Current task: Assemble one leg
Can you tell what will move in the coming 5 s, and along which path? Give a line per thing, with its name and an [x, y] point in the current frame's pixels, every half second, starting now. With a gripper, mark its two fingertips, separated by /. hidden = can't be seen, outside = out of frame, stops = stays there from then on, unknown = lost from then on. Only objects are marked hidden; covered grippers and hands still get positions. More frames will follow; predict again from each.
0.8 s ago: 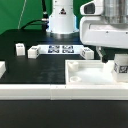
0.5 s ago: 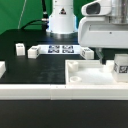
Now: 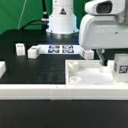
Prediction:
robot gripper: [106, 64]/[127, 61] [113, 64]/[126, 62] [112, 64]/[127, 64] [115, 63]/[125, 65] [117, 63]/[124, 66] [114, 63]/[126, 65] [110, 63]/[127, 64] [110, 64]/[127, 63] [115, 64]/[127, 62] [115, 63]/[127, 63] [113, 62]/[125, 65]

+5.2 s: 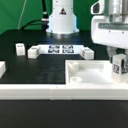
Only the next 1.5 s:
white table leg with tags: [120, 68] [121, 69] [121, 69] [117, 69]
white square tabletop: [97, 73] [97, 73] [97, 73] [95, 72]
robot gripper: [112, 62]/[124, 66] [117, 62]/[123, 67] [119, 62]/[120, 67] [116, 62]/[114, 67]

